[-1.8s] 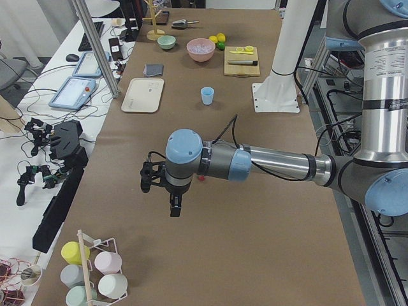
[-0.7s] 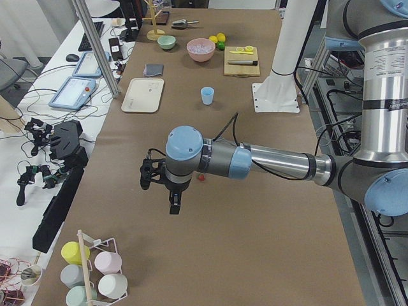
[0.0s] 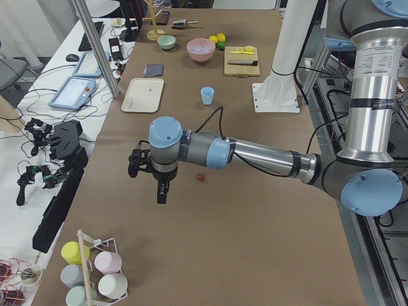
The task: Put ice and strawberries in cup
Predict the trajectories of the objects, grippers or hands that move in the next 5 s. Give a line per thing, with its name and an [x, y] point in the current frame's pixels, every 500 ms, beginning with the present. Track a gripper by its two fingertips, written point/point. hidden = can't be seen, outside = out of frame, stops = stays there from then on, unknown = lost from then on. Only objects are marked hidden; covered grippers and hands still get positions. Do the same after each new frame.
left gripper: [161, 203]/[163, 197] [155, 201]/[156, 194] [153, 203]/[154, 196] [154, 208]/[155, 202] [155, 213]/[156, 206] [154, 213]/[155, 206] [154, 214]/[155, 207] [155, 215]/[156, 208] [157, 217]/[158, 210] [156, 219]/[157, 212] [155, 220]/[156, 213]
right gripper: outside [185, 9]/[186, 11] [185, 16]/[187, 18] [186, 27]/[188, 30] [187, 36]/[190, 41] [192, 40]/[193, 43] [196, 43]/[196, 45] [198, 46]/[198, 49] [200, 48]/[200, 51] stops

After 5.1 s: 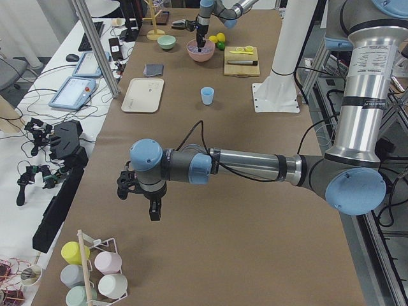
clear ice cube: [200, 50] [194, 46] [188, 42] [182, 38] [191, 54] [197, 67] [200, 75] [203, 82] hidden hidden hidden
left gripper: [155, 221]/[156, 214] [156, 223]/[157, 216] [156, 225]/[157, 218] [157, 227]/[158, 220] [159, 233]/[160, 226] [161, 238]/[162, 230] [160, 240]/[162, 232] [160, 241]/[161, 234] [161, 243]/[162, 235] [161, 245]/[162, 237] [162, 246]/[163, 239]
right gripper: [200, 50]/[200, 52] [194, 45]/[195, 48] [188, 41]/[190, 44] [182, 36]/[185, 40] [190, 52]/[194, 56] [197, 65]/[200, 69] [200, 73]/[203, 77] [202, 81]/[206, 84] [201, 80]/[206, 85] [199, 79]/[206, 83] [197, 77]/[206, 82]

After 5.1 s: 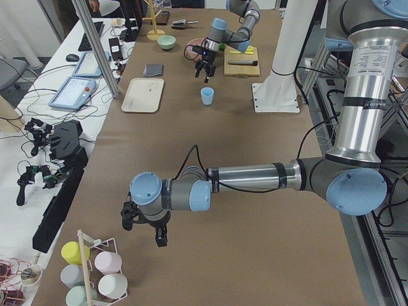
left gripper: [162, 247]/[163, 239] [159, 245]/[161, 237] [157, 243]/[158, 235] [155, 241]/[156, 234] [153, 241]/[155, 233] [151, 240]/[152, 232] [148, 238]/[150, 231] stops
right gripper: [196, 77]/[206, 82] [190, 60]/[198, 65] [184, 43]/[189, 47] [181, 31]/[185, 35] [189, 34]/[192, 38] [197, 37]/[198, 41] [202, 42]/[203, 45] [205, 45]/[206, 47] stops

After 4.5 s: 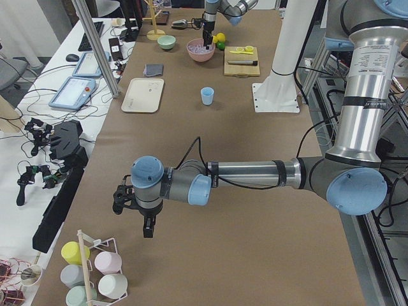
clear ice cube: [207, 50] [205, 48] [203, 47] [200, 46] [195, 45] [196, 52] [197, 60] [199, 67] [203, 75] [206, 82] [202, 85]
left gripper: [148, 237]/[149, 229] [147, 237]/[148, 229] [146, 236]/[147, 228] [146, 237]/[148, 229] [148, 238]/[149, 230] [149, 240]/[151, 233] [150, 242]/[152, 235] [151, 244]/[153, 236] [152, 245]/[154, 237] stops
right gripper: [207, 48]/[207, 50] [205, 46]/[206, 48] [203, 45]/[204, 47] [199, 43]/[200, 46] [195, 43]/[196, 45] [195, 50]/[197, 53] [196, 57]/[198, 60] [198, 64]/[201, 68] [203, 72]/[205, 75] [205, 79]/[208, 82] [202, 83]/[205, 86]

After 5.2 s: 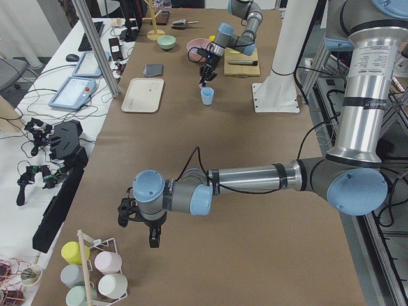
left gripper: [154, 247]/[156, 240] [154, 248]/[155, 240] [153, 249]/[154, 241] [151, 247]/[153, 240] [150, 246]/[151, 239] [149, 245]/[151, 237] [147, 243]/[149, 236] stops
right gripper: [200, 84]/[203, 87] [198, 81]/[205, 85] [196, 77]/[205, 82] [189, 69]/[197, 74] [182, 61]/[189, 66] [181, 60]/[187, 63] [178, 49]/[184, 52] [176, 35]/[181, 38] [181, 33]/[185, 36] [188, 33]/[191, 36] [191, 36]/[193, 40]

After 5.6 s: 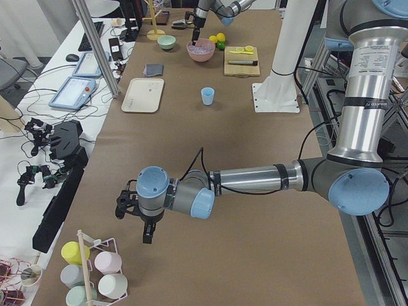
left gripper: [147, 244]/[149, 236] [146, 242]/[148, 235] [145, 241]/[146, 234] [144, 241]/[146, 233] [144, 241]/[146, 233] [144, 241]/[146, 233] [144, 241]/[146, 233] [143, 240]/[145, 232] [143, 239]/[145, 232] [140, 239]/[142, 231] [138, 238]/[140, 231]

